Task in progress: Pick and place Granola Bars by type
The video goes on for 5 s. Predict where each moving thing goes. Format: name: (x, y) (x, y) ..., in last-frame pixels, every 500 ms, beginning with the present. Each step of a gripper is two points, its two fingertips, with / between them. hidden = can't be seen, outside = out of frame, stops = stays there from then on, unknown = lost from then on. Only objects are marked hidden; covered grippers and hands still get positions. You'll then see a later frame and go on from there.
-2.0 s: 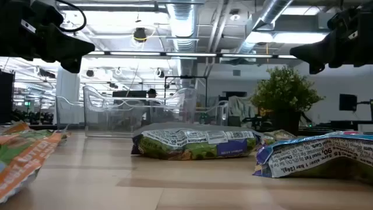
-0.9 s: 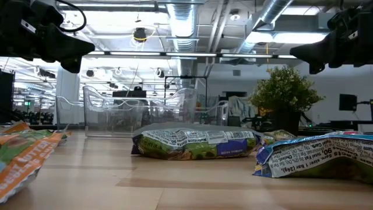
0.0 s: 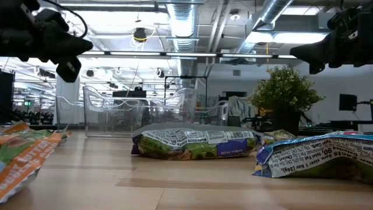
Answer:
robot's left gripper: (91, 47)/(91, 47) (92, 48)/(92, 48) (95, 53)/(95, 53) (95, 42)/(95, 42) (112, 31)/(112, 31) (109, 53)/(109, 53) (62, 83)/(62, 83) (29, 91)/(34, 85) (7, 121)/(18, 113) (8, 150)/(20, 145) (11, 152)/(18, 150)

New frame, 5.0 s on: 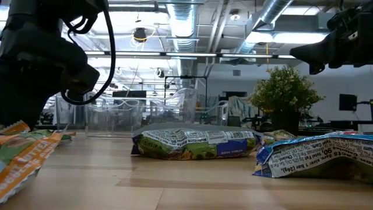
green and yellow granola bar: (32, 135) (31, 134) (79, 113) (128, 79) (178, 46) (194, 46) (158, 68) (132, 82) (123, 90) (118, 99) (117, 114)
robot's left gripper: (11, 152)/(18, 150) (19, 151)/(20, 151) (88, 120)/(90, 118) (177, 52)/(178, 50) (206, 27)/(207, 24) (197, 49)/(198, 48) (156, 78)/(157, 77) (134, 82)/(135, 82) (124, 92)/(126, 91) (119, 104)/(121, 104) (118, 104)/(122, 104)

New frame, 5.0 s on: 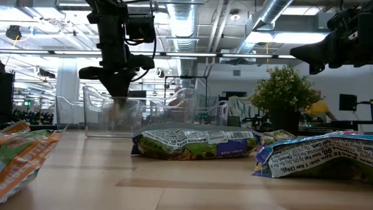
green and yellow granola bar: (117, 114) (117, 127) stops
robot's left gripper: (118, 104)/(122, 104) (117, 104)/(123, 103) (139, 93)/(144, 90) (158, 62)/(158, 57) (120, 5)/outside outside (6, 39)/outside (24, 103)/outside (27, 140)/outside (27, 154)/outside (23, 155)/outside

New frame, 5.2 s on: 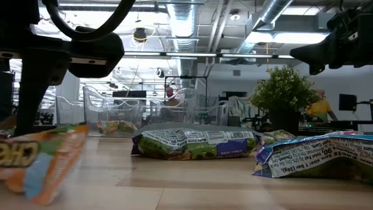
orange peanut butter granola bar: (24, 159) (60, 101) (135, 10) hidden (164, 5) (173, 25) (158, 43) (143, 61) (138, 65) (133, 93) (139, 110)
robot's left gripper: (12, 157)/outside (26, 127)/(5, 129) (140, 12)/(133, 8) outside (169, 9)/(168, 6) (171, 29)/(171, 27) (154, 54)/(156, 53) (142, 64)/(145, 63) (139, 69)/(141, 68) (133, 94)/(135, 94) (136, 115)/(139, 114)

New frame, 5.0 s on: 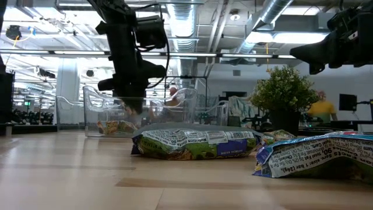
orange peanut butter granola bar: (139, 110) (140, 112) (140, 112) (138, 120) (138, 126) stops
robot's left gripper: (136, 115)/(139, 114) (138, 116)/(140, 115) (137, 116)/(140, 116) (136, 116)/(141, 115) (136, 116)/(145, 114) (153, 100)/(161, 96) (174, 59)/(179, 52) (176, 22)/(177, 12) (169, 8)/outside (175, 30)/(168, 13) (196, 71)/(194, 64)

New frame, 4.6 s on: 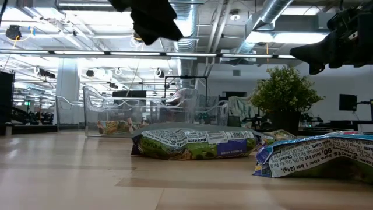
green and purple oatmeal raisin granola bar: (196, 142) (196, 142) (196, 142) (196, 142) (195, 142) (194, 142) (195, 141) (217, 117) (263, 58) (295, 2) (296, 0)
robot's left gripper: (182, 37)/(176, 21) (204, 73)/(203, 67) (217, 91)/(220, 85) (208, 121)/(209, 121) (200, 146)/(200, 151) (197, 155)/(196, 161) (197, 157)/(198, 159) (215, 142)/(218, 142) (277, 68)/(283, 64) (300, 5)/outside (299, 3)/outside

